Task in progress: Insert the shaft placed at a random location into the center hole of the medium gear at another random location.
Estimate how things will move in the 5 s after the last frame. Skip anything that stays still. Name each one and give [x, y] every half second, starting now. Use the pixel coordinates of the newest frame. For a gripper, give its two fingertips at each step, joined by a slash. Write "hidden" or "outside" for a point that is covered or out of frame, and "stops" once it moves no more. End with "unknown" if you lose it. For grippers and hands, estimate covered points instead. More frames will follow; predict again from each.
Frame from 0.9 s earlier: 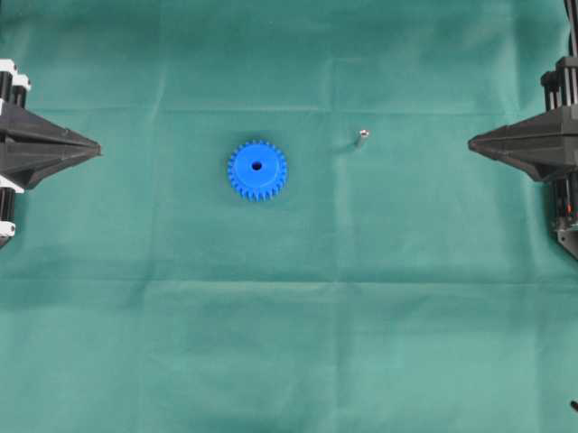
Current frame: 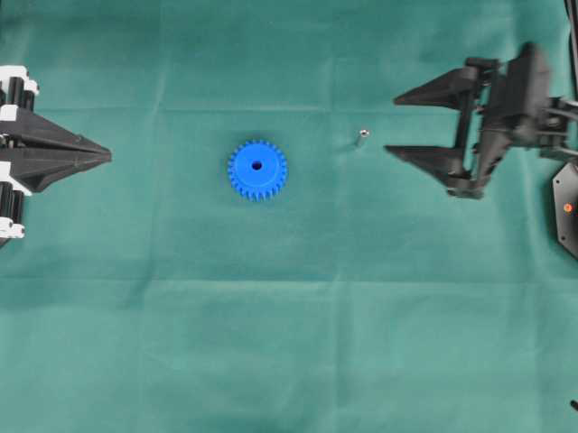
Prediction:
small metal shaft: [362, 138] [362, 137] [363, 137] [363, 136] [363, 127] [364, 118] [356, 115] [318, 127] [270, 139] [256, 144] [254, 149]
right gripper: [394, 101]/[385, 148] [382, 109]/[375, 143] [371, 116]/[365, 138] [359, 124]/[356, 134] [360, 114]/[357, 124] [361, 104]/[357, 115] [353, 101]/[350, 113] [314, 116]/[311, 127] [265, 127]/[262, 140] [251, 132]/[249, 144] [248, 136]/[246, 147]

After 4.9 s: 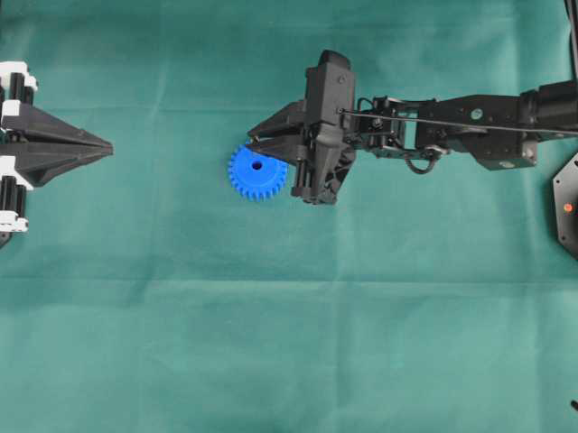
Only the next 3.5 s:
small metal shaft: [254, 147] [256, 155] [256, 155] [256, 152] [256, 156] [256, 158] stops
right gripper: [248, 134]/[246, 145] [248, 144]/[247, 156] [248, 144]/[246, 156] [249, 143]/[247, 154] [248, 145]/[246, 157] [249, 149]/[247, 160] [250, 154]/[248, 164] [250, 156]/[248, 166]

